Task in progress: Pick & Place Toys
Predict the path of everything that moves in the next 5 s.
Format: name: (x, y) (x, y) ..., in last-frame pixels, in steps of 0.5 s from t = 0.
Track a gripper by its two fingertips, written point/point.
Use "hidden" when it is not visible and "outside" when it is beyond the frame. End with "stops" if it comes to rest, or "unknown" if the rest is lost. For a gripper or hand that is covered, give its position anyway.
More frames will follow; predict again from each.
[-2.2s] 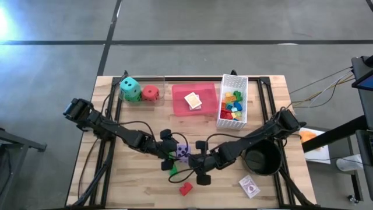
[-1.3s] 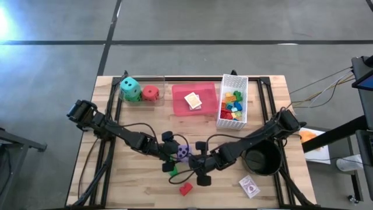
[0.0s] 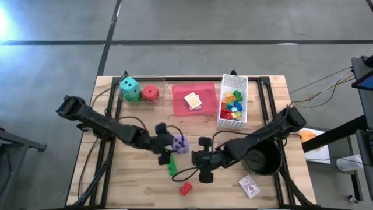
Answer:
purple foam die: (181, 145) (161, 103) (152, 87) (148, 80) (145, 74) hidden hidden hidden hidden hidden hidden
robot's left gripper: (176, 140)/(177, 151) (154, 101)/(162, 109) (144, 88)/(153, 92) (139, 74)/(150, 77) (134, 74)/(145, 77) (144, 77)/(154, 81) (145, 81)/(155, 85) (144, 85)/(154, 88) (144, 86)/(154, 89) (141, 86)/(155, 91) (140, 86)/(154, 90)
robot's right gripper: (194, 161)/(194, 161) (199, 147)/(199, 147) (203, 138)/(203, 138) (207, 134)/(207, 134) stops

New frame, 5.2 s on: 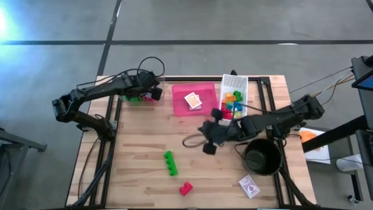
robot's left gripper: (140, 86)/(154, 90) (140, 84)/(154, 90) (141, 86)/(154, 91) (141, 85)/(154, 91) (141, 86)/(154, 93) (139, 86)/(152, 91) (139, 86)/(153, 92) (139, 85)/(153, 91) (138, 82)/(152, 88) (150, 105)/(155, 117) (155, 127)/(153, 143)
robot's right gripper: (199, 130)/(199, 130) (192, 119)/(193, 119) (192, 119)/(192, 119) (192, 119)/(192, 119) (193, 119)/(193, 119) (193, 120)/(193, 120) (193, 121)/(193, 121) (193, 122)/(193, 122) (193, 122)/(193, 122) (195, 125)/(195, 125) (205, 123)/(205, 123)

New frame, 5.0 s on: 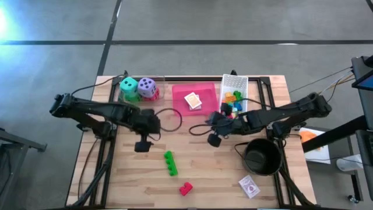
long green building block: (171, 163) (171, 163) (171, 163) (171, 163) (171, 163) (171, 163) (172, 163) (173, 162) (176, 160) (174, 144) (174, 129)
robot's left gripper: (155, 127)/(153, 143) (167, 137)/(163, 153) (171, 144)/(164, 157) (172, 152)/(166, 161) (172, 152)/(166, 161) (174, 152)/(164, 163) (174, 156)/(163, 164) (172, 160)/(168, 164) (172, 158)/(170, 165) (173, 142)/(173, 150) (174, 128)/(174, 136)
robot's right gripper: (205, 123)/(205, 123) (211, 127)/(211, 127) (210, 127)/(210, 126) (210, 127)/(210, 127) (210, 127)/(210, 127) (210, 127)/(210, 127) (210, 127)/(210, 127) (210, 127)/(210, 127) (208, 129)/(208, 129) (196, 134)/(196, 134) (180, 137)/(180, 127)

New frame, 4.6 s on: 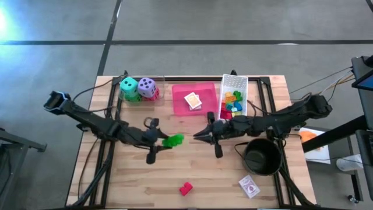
long green building block: (173, 141) (174, 127) (174, 127) (174, 127) (176, 125) (179, 122) (207, 104) (231, 99) (235, 101) (234, 106) (234, 109)
robot's left gripper: (172, 140)/(172, 147) (174, 127)/(175, 135) (175, 126)/(175, 134) (175, 127)/(174, 136) (178, 129)/(178, 137) (177, 125)/(177, 140) (166, 118)/(168, 133) (161, 117)/(164, 132) stops
robot's right gripper: (194, 138)/(194, 137) (176, 135)/(178, 123) (173, 137)/(174, 122) (173, 135)/(174, 121) (173, 133)/(173, 125) (174, 129)/(175, 122) (198, 107)/(201, 102) (227, 96)/(232, 92) (229, 96)/(235, 94) (227, 103)/(233, 102) (228, 107)/(233, 106)

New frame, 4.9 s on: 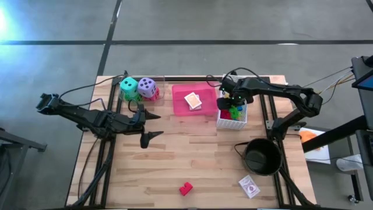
robot's right gripper: (228, 106)/(233, 105) (228, 107)/(234, 106) (228, 108)/(234, 106) (225, 109)/(236, 106) (227, 108)/(238, 104) (229, 120)/(239, 113) (234, 139)/(242, 130) (242, 156)/(253, 146) (252, 186)/(261, 172) (256, 209)/(268, 197) (251, 202)/(263, 192)

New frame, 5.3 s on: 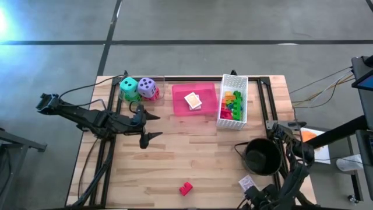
purple and white card deck: (249, 187) (243, 184) (234, 178) (214, 163) (213, 163) (211, 162) (210, 163) (209, 164) (209, 166) (206, 152) (205, 136)
robot's right gripper: (249, 203)/(260, 193) (246, 201)/(257, 191) (231, 196)/(240, 185) (213, 179)/(222, 168) (209, 166)/(219, 155) (207, 160)/(216, 150) (205, 164)/(214, 154) (205, 165)/(212, 156) (205, 165)/(212, 156) (201, 153)/(207, 144) (195, 125)/(202, 116)

